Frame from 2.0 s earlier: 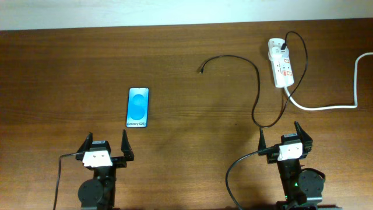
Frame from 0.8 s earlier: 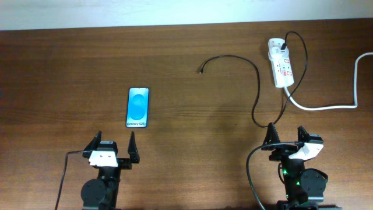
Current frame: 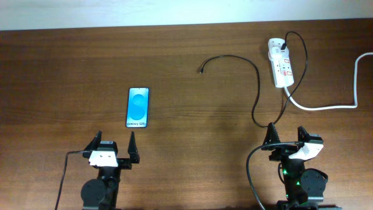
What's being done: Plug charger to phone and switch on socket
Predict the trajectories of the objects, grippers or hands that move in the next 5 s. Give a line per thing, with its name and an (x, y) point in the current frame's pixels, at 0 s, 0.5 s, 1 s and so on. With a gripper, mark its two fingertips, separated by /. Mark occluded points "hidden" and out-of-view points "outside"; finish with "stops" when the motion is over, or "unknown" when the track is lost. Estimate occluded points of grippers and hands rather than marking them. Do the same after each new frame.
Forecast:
robot's left gripper: (101, 132)/(132, 133) (101, 132)/(132, 133) (101, 132)/(132, 133) (107, 131)/(138, 135) (100, 119)/(134, 125) (117, 95)/(148, 103) (120, 80)/(149, 81) (115, 86)/(143, 81) (123, 106)/(149, 104) (125, 111)/(150, 114) (127, 109)/(151, 111)

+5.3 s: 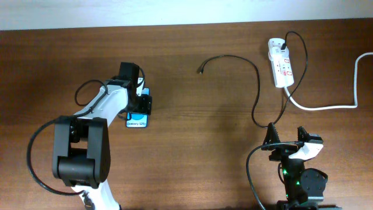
blue-screen smartphone: (138, 107) (138, 109) (148, 104) (159, 99) (175, 99) (184, 101) (183, 104) (184, 106) stops
robot's left gripper: (130, 109)/(148, 111) (129, 110)/(148, 111) (126, 101)/(146, 102) (144, 96)/(164, 99) (171, 98)/(191, 101) (176, 102)/(196, 100) (166, 110)/(187, 104) (167, 115)/(183, 104) (178, 115)/(193, 103) stops

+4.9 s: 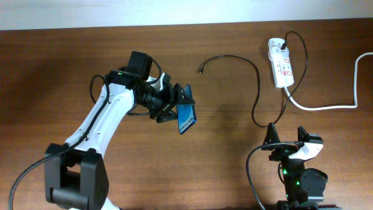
blue-screen smartphone: (186, 109) (186, 109) (186, 109) (173, 112) (165, 113) (162, 112) (160, 108) (159, 108) (159, 109) (157, 109) (156, 106)
robot's left gripper: (180, 115)/(194, 103) (180, 116)/(194, 103) (180, 115)/(194, 102) (165, 117)/(183, 110) (157, 117)/(176, 113) (154, 116)/(174, 112) (151, 110)/(171, 107) (150, 112)/(170, 108) (149, 113)/(170, 109) (147, 113)/(168, 109) (146, 113)/(167, 106)
robot's right gripper: (271, 124)/(298, 127) (271, 124)/(298, 127) (271, 124)/(298, 127) (271, 124)/(298, 127) (271, 124)/(297, 127) (237, 147)/(251, 136) (232, 160)/(242, 145) (235, 142)/(243, 135) (230, 137)/(237, 135) (232, 131)/(246, 134) (231, 135)/(251, 136)

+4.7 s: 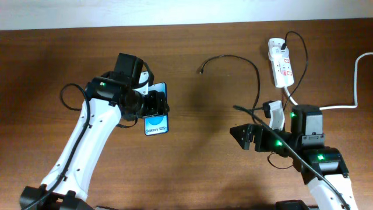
blue-screen smartphone: (156, 109) (156, 104) (157, 98) (156, 95) (155, 92) (158, 89) (160, 90) (161, 90) (162, 92) stops
robot's left gripper: (146, 112)/(167, 109) (148, 110)/(167, 99) (149, 105)/(167, 92) (149, 104)/(165, 90) (148, 102)/(162, 85) (153, 98)/(165, 79) (155, 98)/(166, 79) (157, 99)/(168, 80) (159, 100)/(171, 81) stops
robot's right gripper: (232, 131)/(251, 132) (232, 131)/(251, 135) (209, 124)/(224, 130) (211, 136)/(228, 134) (190, 108)/(207, 110) (170, 103)/(182, 104) (168, 96)/(176, 96) (166, 94)/(172, 94) (165, 97)/(170, 97) stops

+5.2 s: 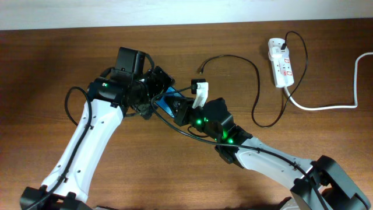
blue-screen smartphone: (163, 94) (181, 90) (178, 101) (174, 104) (172, 102) (166, 100) stops
robot's left gripper: (157, 105)/(173, 82) (150, 97)/(168, 75) (116, 111)/(146, 99) (127, 121)/(152, 110) (146, 124)/(160, 101) (159, 115)/(163, 91) (155, 114)/(159, 86) (154, 114)/(160, 88) (165, 105)/(175, 86) (160, 102)/(166, 87) (164, 100)/(165, 94)
robot's right gripper: (167, 99)/(167, 99) (183, 94)/(183, 94) (187, 103)/(187, 104) (182, 106)/(182, 106) (183, 101)/(184, 101) (173, 102)/(173, 102) stops

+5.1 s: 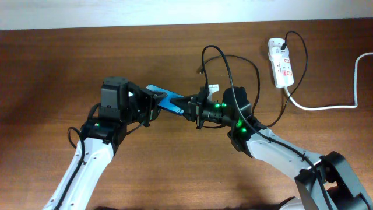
blue-screen smartphone: (165, 100) (165, 100) (166, 103) (162, 107) (162, 115) (164, 122) (164, 128) (164, 134) (163, 136) stops
robot's left gripper: (164, 100)/(165, 94) (165, 98)/(165, 95) (165, 99)/(165, 97) (158, 101)/(159, 100) (165, 109)/(166, 109) (166, 128)/(166, 128) (167, 130)/(168, 130) (166, 131)/(166, 131) stops
robot's right gripper: (171, 103)/(172, 104) (172, 104)/(172, 104) (173, 103)/(174, 113) (180, 113)/(190, 128) (189, 129)/(203, 134) (223, 144)/(244, 147) (222, 133)/(245, 139) (213, 73)/(234, 78) (201, 57)/(215, 63) (201, 68)/(206, 70) (211, 84)/(211, 84)

